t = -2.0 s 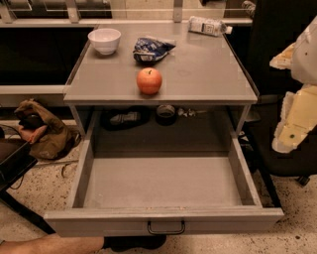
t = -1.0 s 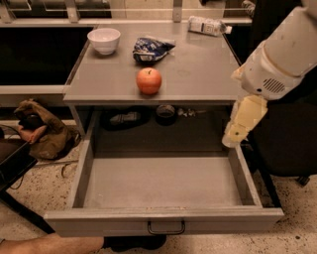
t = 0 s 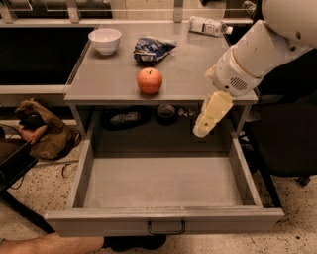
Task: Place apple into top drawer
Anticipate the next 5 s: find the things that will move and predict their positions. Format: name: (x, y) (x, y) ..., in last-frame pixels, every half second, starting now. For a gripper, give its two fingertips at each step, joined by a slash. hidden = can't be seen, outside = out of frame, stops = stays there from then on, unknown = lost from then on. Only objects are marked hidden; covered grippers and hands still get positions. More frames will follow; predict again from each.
robot gripper with yellow fingers: (199, 133)/(207, 74) (179, 112)/(190, 57) (168, 103)/(180, 51) (161, 99)/(172, 51) (154, 95)/(164, 52) (154, 97)/(165, 56) (154, 99)/(163, 60) (151, 98)/(160, 59) (148, 98)/(157, 59) (145, 98)/(154, 59) (143, 99)/(152, 59)

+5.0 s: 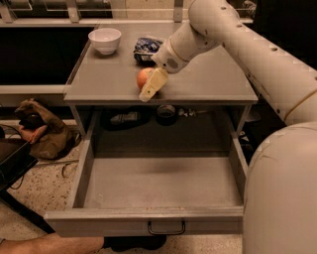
red apple: (149, 81) (149, 81) (149, 81) (149, 82) (149, 88) (147, 108) (147, 113) (151, 127) (154, 135) (156, 139) (163, 151)
robot gripper with yellow fingers: (143, 99)/(152, 59) (142, 94)/(147, 68) (142, 92)/(145, 71) (142, 93)/(145, 71) (142, 100)/(146, 75) (138, 122)/(143, 94) (138, 126)/(143, 99) (142, 139)/(146, 115) (144, 146)/(149, 123) (146, 149)/(151, 128) (154, 158)/(158, 140)

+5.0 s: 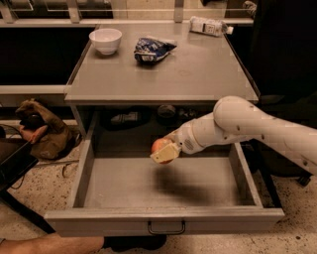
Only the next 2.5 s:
red apple: (163, 151) (169, 162) stops
robot gripper with yellow fingers: (154, 158)/(158, 140) (160, 169)/(163, 152) (159, 172)/(163, 154) stops

